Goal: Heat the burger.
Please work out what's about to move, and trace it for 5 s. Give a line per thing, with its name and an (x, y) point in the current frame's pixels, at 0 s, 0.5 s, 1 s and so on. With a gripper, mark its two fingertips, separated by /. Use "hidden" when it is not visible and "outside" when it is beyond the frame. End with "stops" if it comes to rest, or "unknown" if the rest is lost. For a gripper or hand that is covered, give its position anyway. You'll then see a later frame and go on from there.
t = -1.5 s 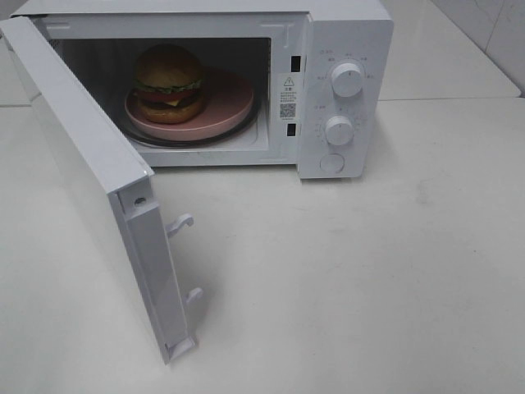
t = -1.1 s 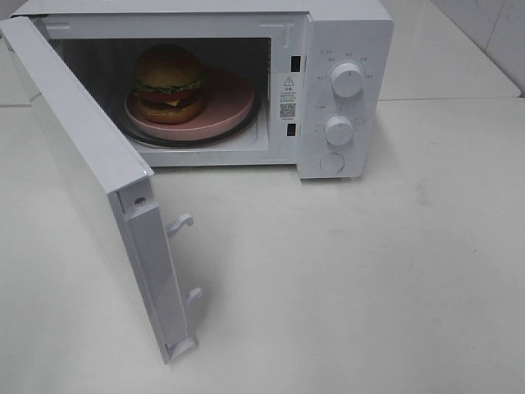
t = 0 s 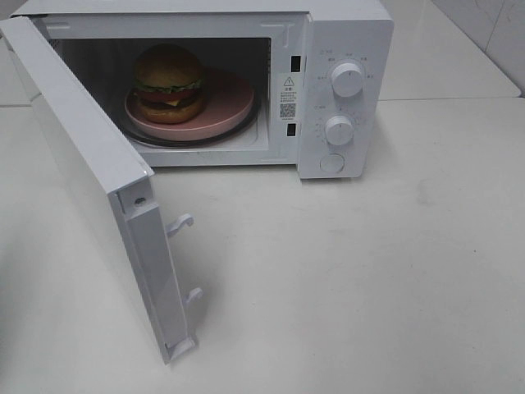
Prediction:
white microwave door: (97, 179) (97, 179) (114, 169) (131, 159) (150, 142) (165, 117) (167, 102) stops
left gripper: outside outside outside outside (112, 121)/(118, 125) (157, 95)/(164, 98) (197, 83)/(205, 85) (217, 82)/(225, 84) (239, 105)/(247, 108) (226, 154)/(235, 170) (169, 180)/(180, 218)

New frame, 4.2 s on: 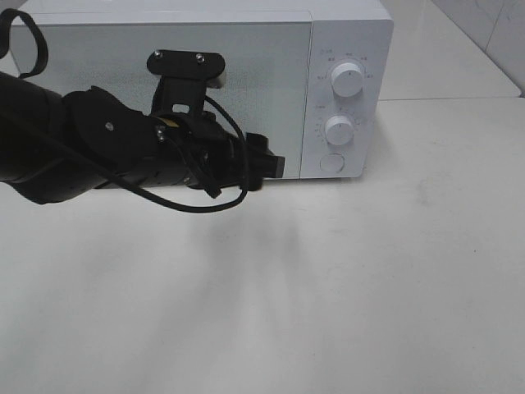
left gripper: (257, 140)/(265, 144) (199, 166)/(210, 192) (142, 191)/(155, 241) (57, 206)/(69, 251) outside outside outside outside outside outside outside

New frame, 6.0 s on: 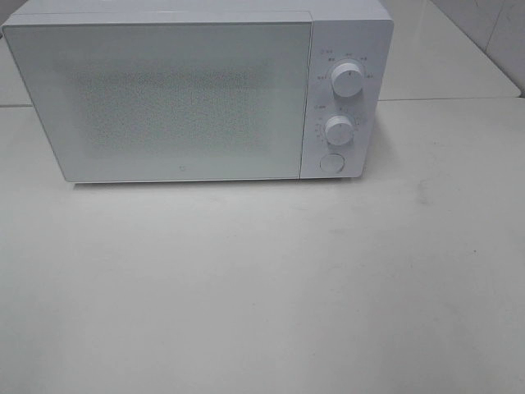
right gripper: outside outside (515, 66)/(519, 49) (473, 60)/(478, 46) (423, 77)/(430, 66) (388, 104)/(401, 97) (356, 131)/(378, 130) (333, 147)/(367, 147) (318, 154)/(367, 151) (318, 148)/(366, 145) (318, 141)/(365, 138)

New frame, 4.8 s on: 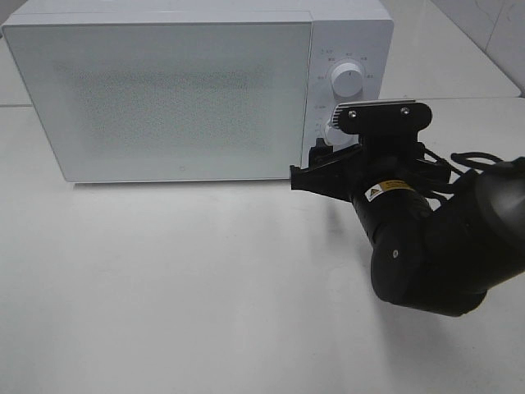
right gripper: (318, 144)/(366, 140) (317, 136)/(364, 134) (316, 129)/(362, 127) (315, 127)/(361, 125) (314, 130)/(360, 128) (314, 132)/(359, 129) (315, 130)/(358, 129) (323, 128)/(353, 128) (325, 126)/(353, 131) (329, 122)/(348, 137) (335, 117)/(343, 144)

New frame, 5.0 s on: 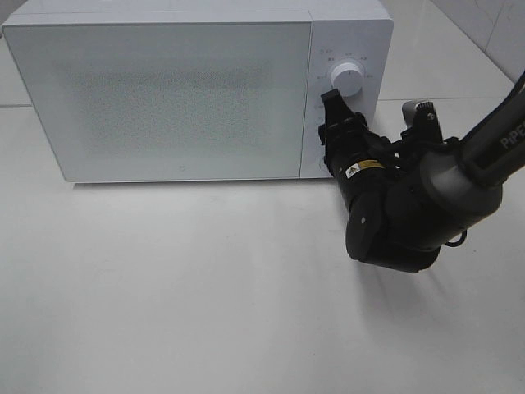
right gripper: (335, 117)/(343, 144) (340, 117)/(338, 144) (342, 117)/(335, 144) (344, 117)/(332, 144) (345, 117)/(331, 144) (345, 117)/(331, 145) (351, 109)/(334, 150) (348, 119)/(344, 168) (344, 154)/(343, 194) (341, 194)/(340, 223) (338, 226)/(337, 245)

